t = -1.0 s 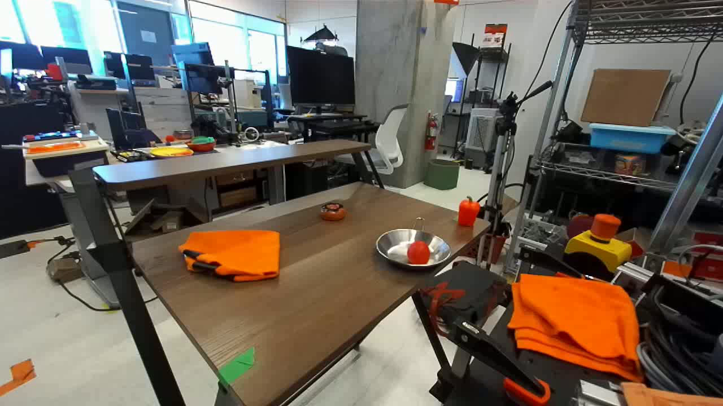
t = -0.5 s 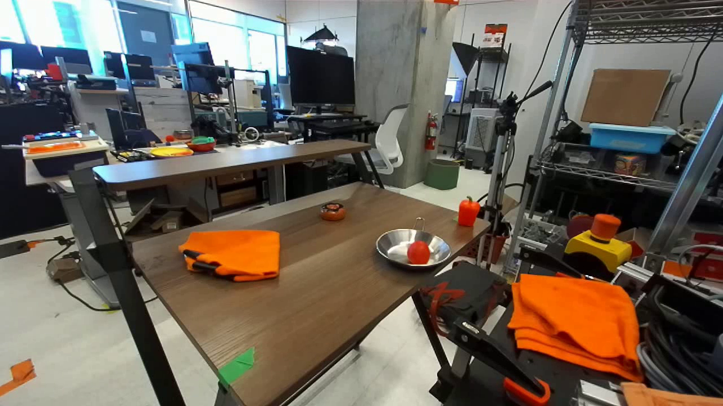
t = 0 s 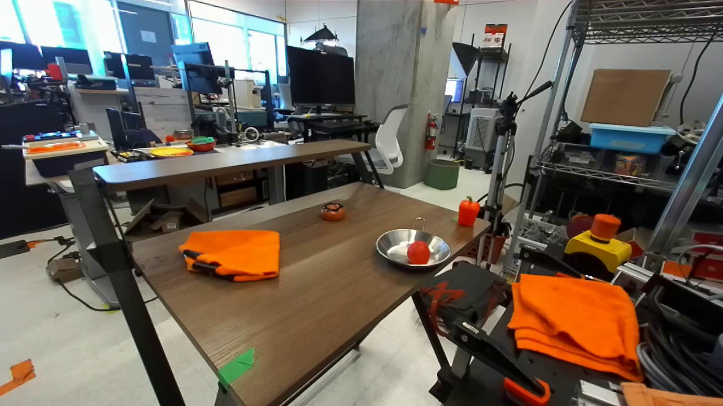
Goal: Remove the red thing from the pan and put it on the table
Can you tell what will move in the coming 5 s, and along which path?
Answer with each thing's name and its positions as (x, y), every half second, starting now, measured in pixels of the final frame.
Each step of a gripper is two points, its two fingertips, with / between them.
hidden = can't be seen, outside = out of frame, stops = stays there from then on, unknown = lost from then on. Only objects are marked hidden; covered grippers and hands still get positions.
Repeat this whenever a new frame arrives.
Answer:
red tomato-like ball: (418, 253) (418, 253) (418, 253) (418, 253) (418, 253) (418, 253) (418, 253) (418, 253) (417, 252) (411, 230) (412, 166)
gripper: outside (568, 51)/(539, 27) (497, 117)/(458, 114) (454, 154)/(412, 157) (431, 186)/(388, 192) (422, 219)/(381, 230) (423, 234)/(383, 247) (427, 240)/(388, 252) (427, 250)/(401, 258) (421, 241)/(400, 244) (423, 158)/(403, 155)

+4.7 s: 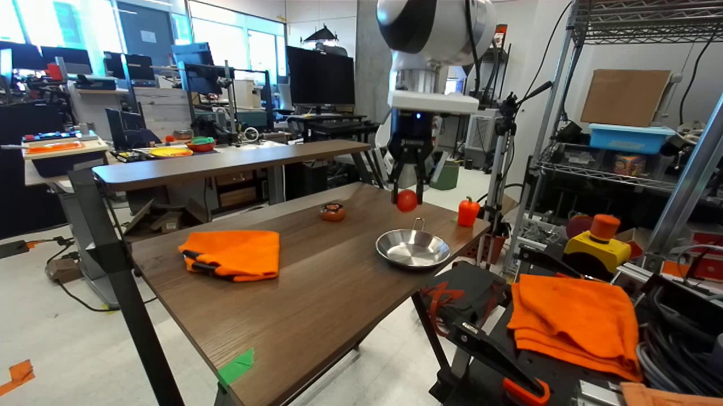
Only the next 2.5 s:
red tomato-like ball: (407, 201) (416, 136) (403, 156) (389, 175) (380, 191) (378, 200)
gripper: (418, 204)/(396, 204) (426, 138)/(408, 134) (411, 160)/(394, 158) (399, 179)/(384, 177) (389, 194)/(374, 192) (389, 206)/(372, 205)

